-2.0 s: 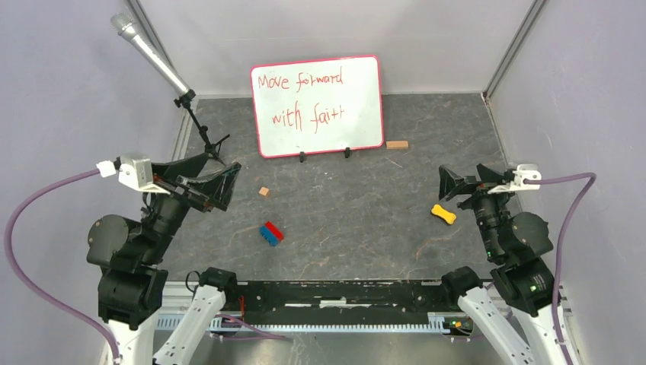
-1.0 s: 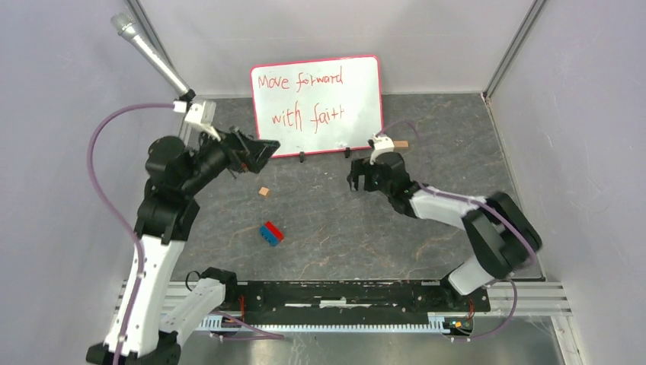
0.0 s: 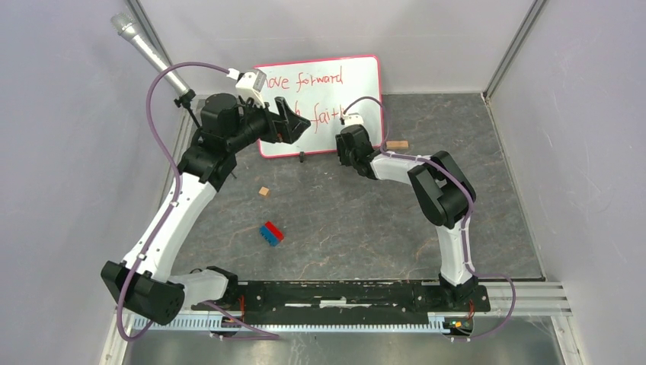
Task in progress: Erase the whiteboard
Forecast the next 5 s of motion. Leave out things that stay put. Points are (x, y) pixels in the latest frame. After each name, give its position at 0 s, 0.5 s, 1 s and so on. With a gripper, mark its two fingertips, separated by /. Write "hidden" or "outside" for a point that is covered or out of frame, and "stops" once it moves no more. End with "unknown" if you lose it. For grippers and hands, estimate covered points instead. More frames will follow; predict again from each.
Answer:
red-framed whiteboard: (318, 107) (318, 107) (319, 109) (329, 123) (332, 136) stops
yellow bone-shaped eraser: hidden hidden hidden (443, 214) (443, 214) hidden (442, 215) (437, 220) (426, 228) (422, 231) (417, 232)
robot's left gripper: (284, 117)/(308, 121) (283, 118)/(307, 121) (286, 122)/(310, 125) (288, 123)/(312, 127) (290, 122)/(314, 127) (292, 120)/(315, 125) (293, 121)/(315, 126) (293, 122)/(316, 127) (296, 123)/(318, 129) stops
robot's right gripper: (341, 155)/(352, 153) (345, 155)/(349, 154) (347, 155)/(349, 154) (357, 172)/(360, 171) (361, 188)/(369, 185) (390, 192)/(416, 188) (422, 198)/(447, 205) (414, 209)/(438, 217) (400, 222)/(426, 226) (405, 228)/(430, 232) (405, 235)/(426, 236)

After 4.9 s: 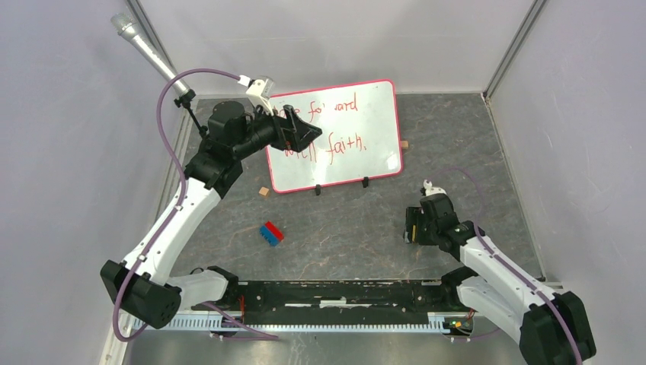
yellow bone-shaped eraser: (417, 232) (417, 232) (419, 232) (399, 187) (364, 103) (357, 92) stops
robot's left gripper: (298, 124)/(320, 129) (300, 125)/(322, 131) (302, 126)/(324, 132) (301, 128)/(323, 133) (286, 127)/(311, 129) (263, 135)/(286, 129) (257, 150)/(275, 142) (261, 148)/(278, 140) (264, 143)/(281, 136) stops
robot's right gripper: (404, 235)/(425, 237) (410, 234)/(425, 232) (412, 230)/(422, 229) (395, 195)/(402, 194) (359, 100)/(366, 99) (354, 95)/(361, 93) (354, 97)/(361, 95) (357, 98)/(363, 96) (363, 99)/(369, 97) (356, 100)/(373, 95) (357, 100)/(371, 95)

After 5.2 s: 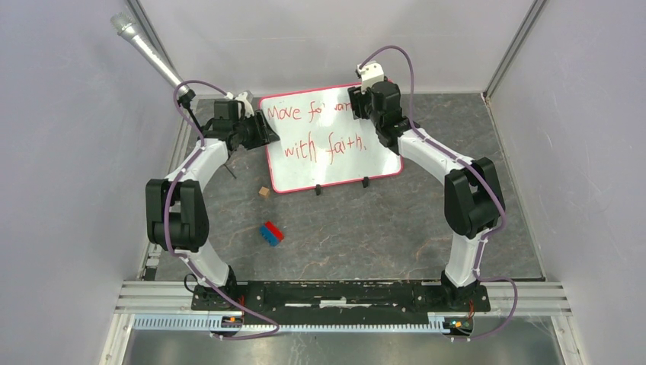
yellow bone-shaped eraser: (358, 96) (359, 96) (354, 98) (333, 106) (364, 99) (362, 100) (359, 102) (358, 102) (356, 103) (346, 102) (327, 103)
robot's left gripper: (267, 141)/(278, 138) (266, 141)/(277, 137) (268, 140)/(277, 138) (268, 141)/(277, 139) (268, 140)/(276, 138) (253, 138)/(277, 133) (279, 82)/(303, 81) (297, 86)/(314, 87) (313, 89)/(322, 90) stops
robot's right gripper: (355, 101)/(374, 94) (357, 102)/(369, 97) (352, 102)/(358, 99) (335, 111)/(340, 108) (365, 105)/(371, 104) (360, 107)/(366, 105) (358, 108)/(363, 105) (356, 108)/(361, 106) (355, 108)/(360, 105) (347, 106)/(353, 104) (327, 109)/(332, 106)

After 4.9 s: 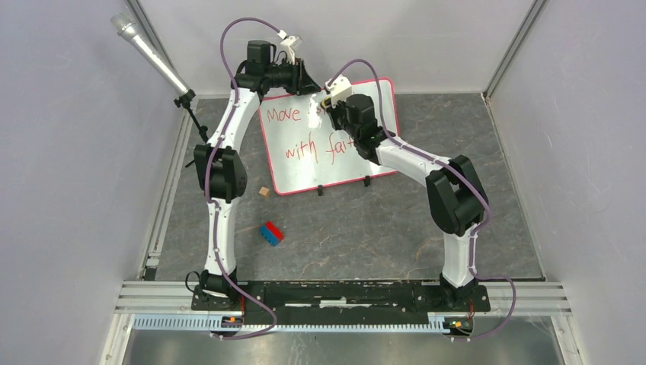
yellow bone-shaped eraser: (326, 104) (337, 97) (354, 92) (338, 93) (362, 89) (342, 93) (360, 93) (361, 100) (360, 107) (351, 110) (350, 110)
robot's left gripper: (318, 88)/(322, 90) (318, 88)/(321, 90) (322, 95)/(325, 97) (323, 97)/(324, 97) (325, 98)/(326, 99) (322, 100)/(322, 101) (323, 100)/(324, 101) (304, 95)/(325, 100) (265, 127)/(288, 127) (261, 154)/(278, 149) (265, 141)/(271, 139)
robot's right gripper: (328, 110)/(333, 107) (340, 102)/(346, 99) (358, 96)/(364, 94) (336, 95)/(341, 93) (366, 93)/(371, 92) (340, 98)/(346, 96) (363, 96)/(368, 95) (361, 105)/(367, 103) (361, 113)/(366, 111) (352, 115)/(357, 113) (352, 115)/(357, 113)

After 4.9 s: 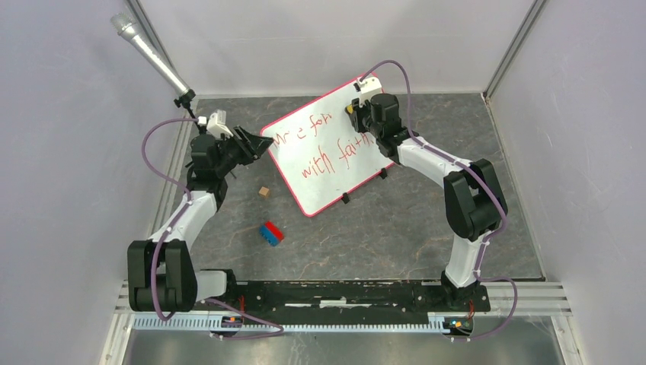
yellow bone-shaped eraser: (351, 110) (344, 111) (327, 110) (290, 128) (295, 123) (324, 112) (288, 134) (286, 128) (280, 131) (276, 134) (284, 133)
robot's right gripper: (352, 115)/(357, 114) (346, 116)/(350, 114) (328, 116)/(333, 113) (287, 133)/(291, 129) (302, 124)/(307, 121) (324, 119)/(329, 117) (294, 137)/(298, 134) (296, 131)/(301, 128) (282, 136)/(286, 133) (285, 135)/(290, 132) (278, 139)/(283, 136)

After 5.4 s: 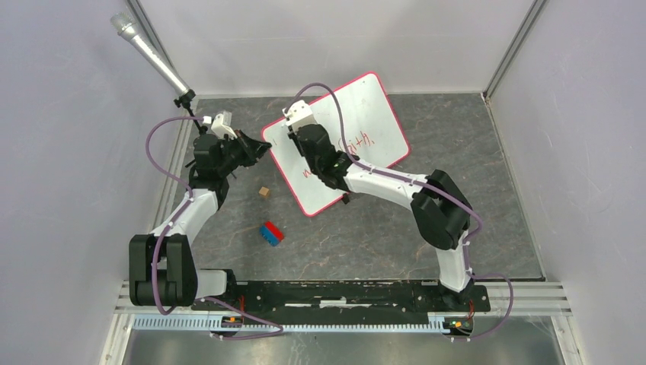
yellow bone-shaped eraser: (293, 132) hidden hidden hidden (266, 129) (269, 126) hidden hidden (349, 117) (337, 126) (329, 132)
robot's left gripper: (269, 144)/(270, 144) (268, 145)/(269, 144) (268, 144)/(269, 144) (269, 144)/(269, 144) (268, 143)/(269, 143) (269, 143)/(269, 143) (270, 144)/(271, 143) (271, 144)/(272, 144) (274, 143)/(274, 143) (273, 149)/(282, 147) (282, 148)/(284, 148)
robot's right gripper: (300, 133)/(305, 131) (276, 142)/(281, 139) (278, 141)/(283, 138) (271, 140)/(276, 137) (271, 131)/(275, 128) (272, 124)/(277, 121) (281, 119)/(286, 117) (327, 114)/(332, 112) (351, 123)/(356, 122) (339, 132)/(343, 130) (319, 142)/(323, 139)

